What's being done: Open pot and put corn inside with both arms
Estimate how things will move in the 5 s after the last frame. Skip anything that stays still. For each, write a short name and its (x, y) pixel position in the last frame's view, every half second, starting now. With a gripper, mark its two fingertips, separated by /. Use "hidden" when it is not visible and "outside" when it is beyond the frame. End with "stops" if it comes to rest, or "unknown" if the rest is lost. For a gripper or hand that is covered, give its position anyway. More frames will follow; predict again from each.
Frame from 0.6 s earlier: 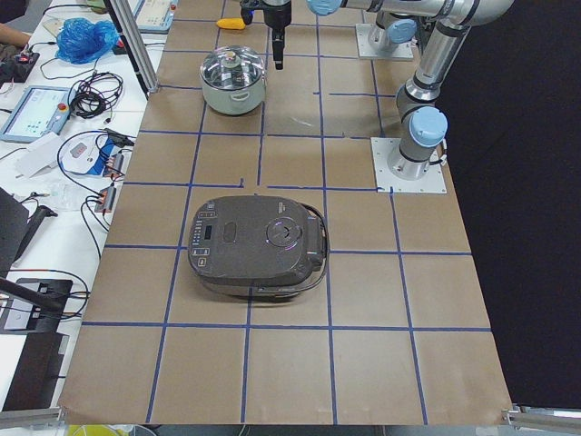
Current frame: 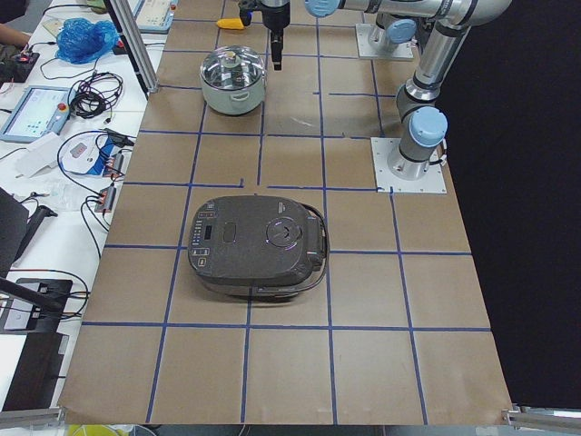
glass pot lid: (232, 66) (232, 66) (232, 66) (232, 66) (231, 62) (230, 58) (226, 60) (211, 97) (207, 127) (208, 150) (213, 155)
yellow corn cob: (231, 24) (231, 24) (231, 24) (231, 24) hidden hidden hidden (224, 50) hidden hidden hidden
left gripper: (278, 71)/(277, 61) (262, 68)/(261, 58) (246, 65)/(245, 55) (230, 62)/(230, 53) (229, 58)/(229, 50) (227, 55)/(227, 48) (223, 57)/(224, 52) (205, 94)/(206, 88) (200, 124)/(201, 117) (202, 147)/(203, 139) (212, 142)/(213, 135)
right gripper: outside outside outside (230, 26)/(230, 21) outside outside outside (225, 54)/(225, 48) (228, 67)/(228, 62) (231, 81)/(231, 75) (231, 77)/(231, 69)

